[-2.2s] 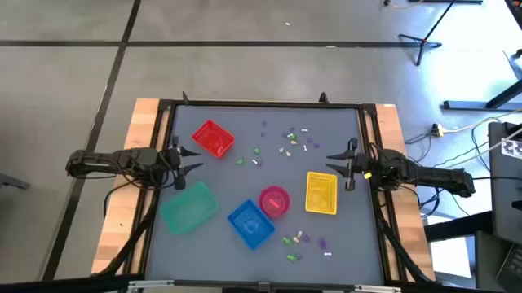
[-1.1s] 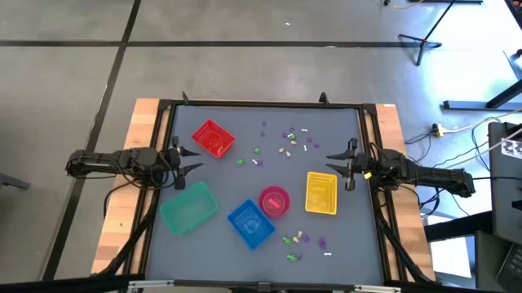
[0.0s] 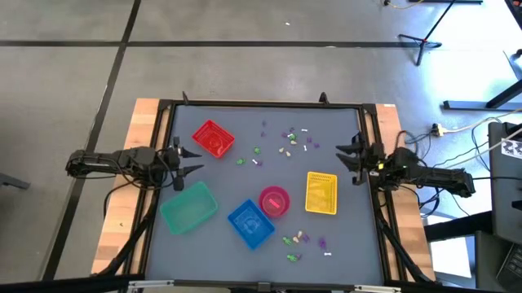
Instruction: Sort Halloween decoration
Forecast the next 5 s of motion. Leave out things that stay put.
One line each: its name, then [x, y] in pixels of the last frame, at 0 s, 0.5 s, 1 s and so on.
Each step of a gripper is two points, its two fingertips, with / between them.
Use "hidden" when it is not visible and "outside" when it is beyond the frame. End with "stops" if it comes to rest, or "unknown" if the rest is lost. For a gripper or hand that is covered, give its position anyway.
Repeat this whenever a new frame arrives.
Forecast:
robot's right gripper: [338, 150]/[338, 144] [328, 131]/[336, 119] [320, 130]/[330, 121] [316, 143]/[325, 135] [312, 148]/[321, 140] [314, 146]/[323, 139] [313, 148]/[322, 141] [314, 148]/[322, 142] [315, 148]/[319, 144] stops

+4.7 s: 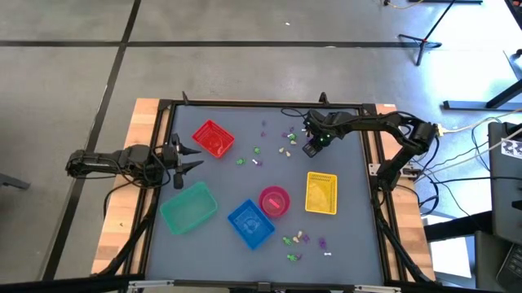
robot's left gripper: [203, 153]/[203, 162] [203, 153]/[203, 162] [203, 153]/[203, 162] [203, 153]/[203, 162] [203, 153]/[203, 162] [203, 153]/[203, 162] [202, 152]/[203, 161] [201, 147]/[202, 156] [217, 151]/[218, 159] [240, 145]/[242, 153] [258, 135]/[261, 143]
robot's right gripper: [315, 148]/[318, 145] [316, 146]/[319, 144] [318, 148]/[320, 145] [315, 177]/[317, 173] [321, 196]/[322, 191] [321, 195]/[322, 190] [321, 196]/[322, 189] [322, 197]/[322, 187] [315, 180]/[314, 169] [320, 173]/[320, 162] [322, 164]/[323, 153]

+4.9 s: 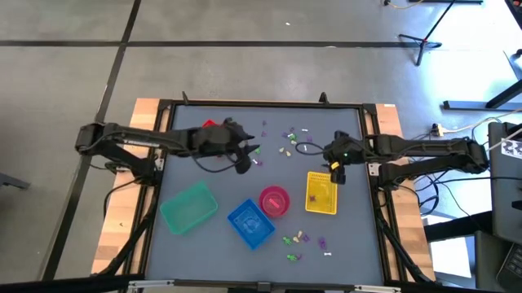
robot's left gripper: [257, 137]/[260, 145] [257, 138]/[261, 145] [248, 151]/[252, 157] [245, 158]/[248, 164] [240, 159]/[243, 166] [241, 161]/[243, 165] [242, 162]/[242, 164] [242, 162]/[242, 163] [246, 160]/[246, 161] [247, 146]/[247, 147] [222, 133]/[223, 134]

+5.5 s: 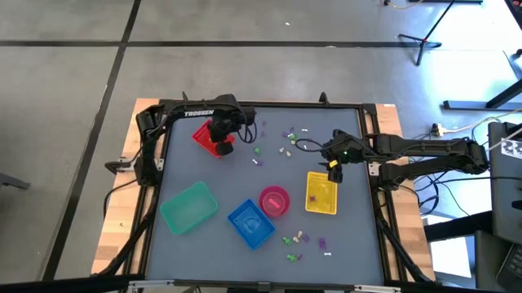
robot's left gripper: [212, 138]/[212, 140] [210, 139]/[210, 140] [212, 138]/[213, 140] [212, 135]/[214, 142] [224, 125]/[226, 131] [226, 137]/[229, 143] [230, 153]/[232, 159] stops
robot's right gripper: [319, 163]/[320, 152] [319, 163]/[320, 152] [319, 163]/[320, 152] [319, 163]/[320, 152] [312, 160]/[315, 150] [298, 149]/[302, 140] [290, 150]/[296, 141] [288, 153]/[295, 146] [287, 153]/[294, 146] [285, 154]/[292, 148] [285, 156]/[291, 149]

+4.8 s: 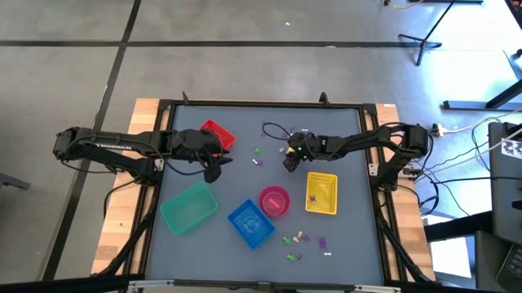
small beige skull: hidden hidden [286, 154] [285, 154] [282, 157] [278, 176] [277, 196] [277, 201] [277, 196] stops
robot's left gripper: [231, 153]/[232, 160] [231, 153]/[232, 160] [231, 153]/[232, 160] [231, 153]/[232, 160] [231, 153]/[232, 160] [231, 153]/[232, 160] [231, 153]/[232, 160] [231, 153]/[232, 160] [238, 149]/[240, 156] [261, 127]/[265, 133] [273, 104]/[278, 109]
robot's right gripper: [285, 154]/[292, 148] [285, 157]/[290, 151] [286, 155]/[288, 153] [286, 155]/[287, 153] [283, 158]/[284, 156] [279, 179]/[279, 177] [280, 199]/[279, 196] [280, 199]/[279, 195] [283, 200]/[281, 192] [295, 162]/[294, 153] [294, 142]/[295, 134]

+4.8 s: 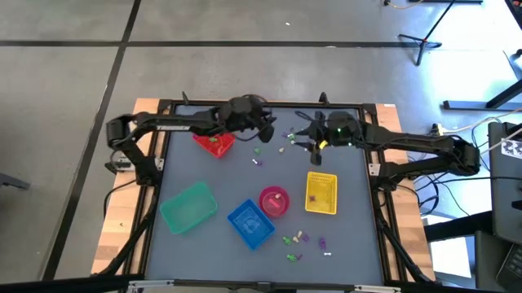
robot's left gripper: [272, 112]/[276, 117] [268, 97]/[273, 101] [266, 106]/[271, 108] [273, 102]/[277, 106] [267, 111]/[272, 114] [263, 115]/[268, 118] [264, 121]/[269, 124] stops

